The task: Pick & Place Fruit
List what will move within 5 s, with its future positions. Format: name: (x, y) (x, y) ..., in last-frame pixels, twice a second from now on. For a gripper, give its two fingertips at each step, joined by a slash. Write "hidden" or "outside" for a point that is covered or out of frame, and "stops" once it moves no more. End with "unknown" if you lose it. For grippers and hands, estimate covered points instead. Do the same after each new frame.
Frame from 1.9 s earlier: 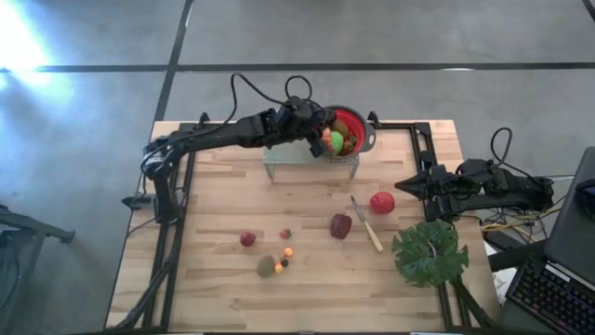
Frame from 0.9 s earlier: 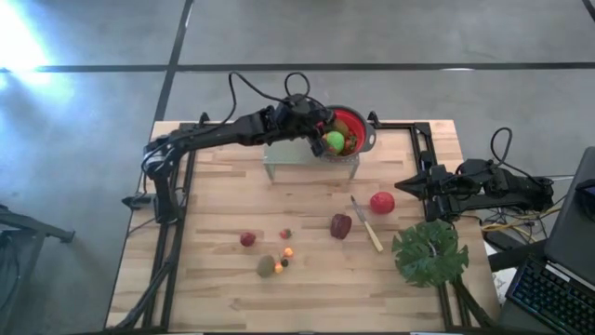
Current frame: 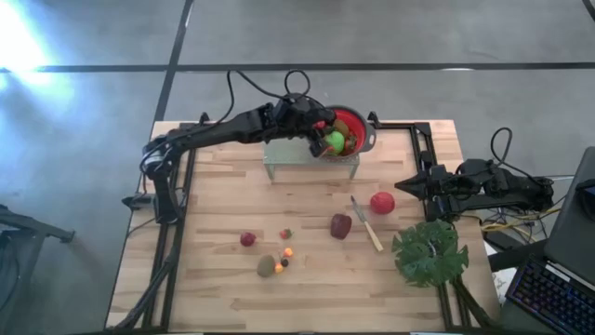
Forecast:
robot's left gripper: (323, 117)/(329, 127) (311, 143)/(315, 155) (297, 194)/(298, 207) (296, 225)/(296, 237) (296, 225)/(297, 235) (296, 226)/(297, 235) (295, 226)/(296, 234) (296, 229)/(296, 232) (296, 231)/(296, 231) (304, 230)/(304, 230) (312, 229)/(312, 230)

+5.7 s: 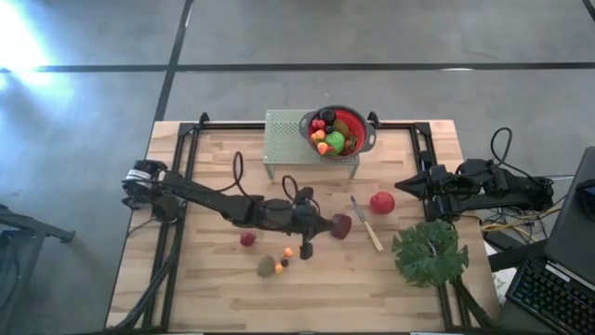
robot's left gripper: (336, 223)/(336, 224) (348, 183)/(348, 184) (339, 138)/(340, 138) (335, 127)/(336, 128) (334, 125)/(336, 128) (336, 117)/(340, 124) (339, 134)/(342, 142) (327, 190)/(327, 199) (314, 240)/(313, 250) (297, 256)/(298, 265) (292, 255)/(293, 263)

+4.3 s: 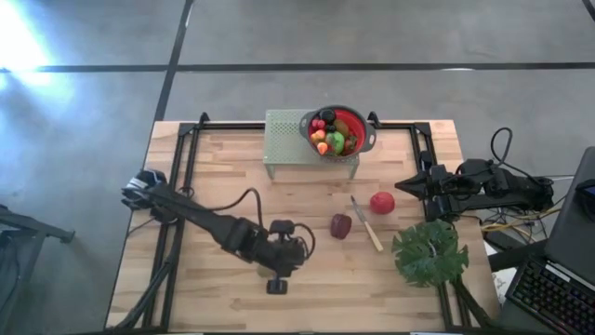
orange cherry: hidden hidden hidden (288, 252) (288, 252) (289, 253) (290, 254) (297, 255) (318, 241) (337, 203) (338, 155)
robot's left gripper: (300, 255)/(299, 265) (293, 256)/(293, 265) (290, 246)/(293, 258) (289, 244)/(291, 257) (289, 243)/(292, 256) (290, 245)/(292, 257) (292, 248)/(293, 256) (297, 252)/(298, 260) (320, 240)/(320, 248) (350, 195)/(351, 204) (349, 144)/(352, 152)

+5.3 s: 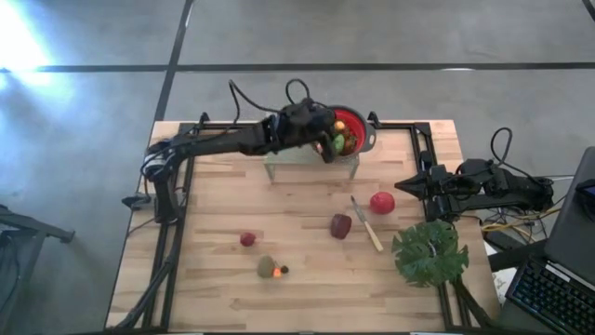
orange cherry: (339, 126) (334, 126) (329, 126) stops
robot's left gripper: (339, 120)/(343, 127) (332, 109)/(337, 116) (332, 115)/(336, 122) (331, 111)/(337, 123) (323, 126)/(328, 139) (306, 183)/(306, 197) (296, 243)/(292, 257) (282, 255)/(279, 269) (280, 264)/(277, 278) stops

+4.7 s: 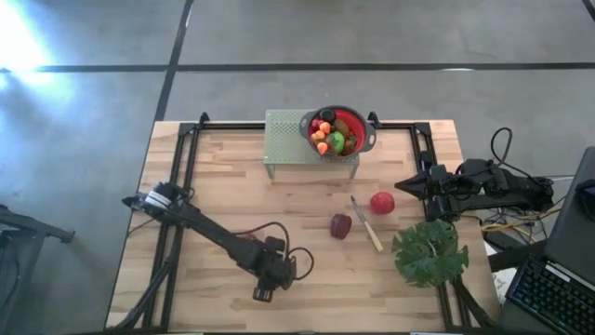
orange cherry: hidden hidden hidden hidden (345, 184) (343, 132) (338, 126) (350, 133) (356, 137) stops
robot's left gripper: (280, 268)/(277, 281) (280, 271)/(278, 279) (290, 267)/(288, 276) (328, 234)/(327, 243) (347, 175)/(349, 183) (340, 121)/(343, 129) (338, 118)/(340, 126) (336, 116)/(339, 128) (332, 139)/(333, 152) (322, 208)/(319, 221) (300, 240)/(294, 251)

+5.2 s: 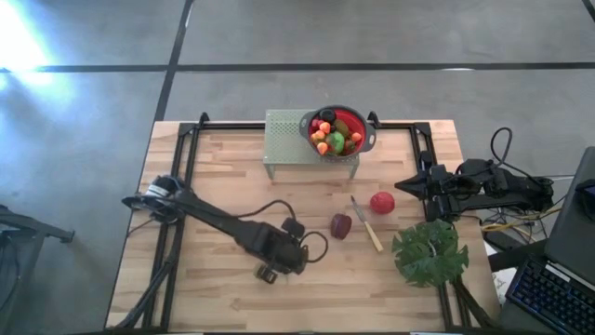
robot's left gripper: (294, 246)/(289, 256) (290, 258)/(284, 267) (291, 264)/(284, 273) (293, 266)/(286, 275) (292, 270)/(288, 275) (295, 272)/(293, 275) (295, 272)/(294, 275) (292, 267)/(286, 276) (294, 265)/(288, 274) stops

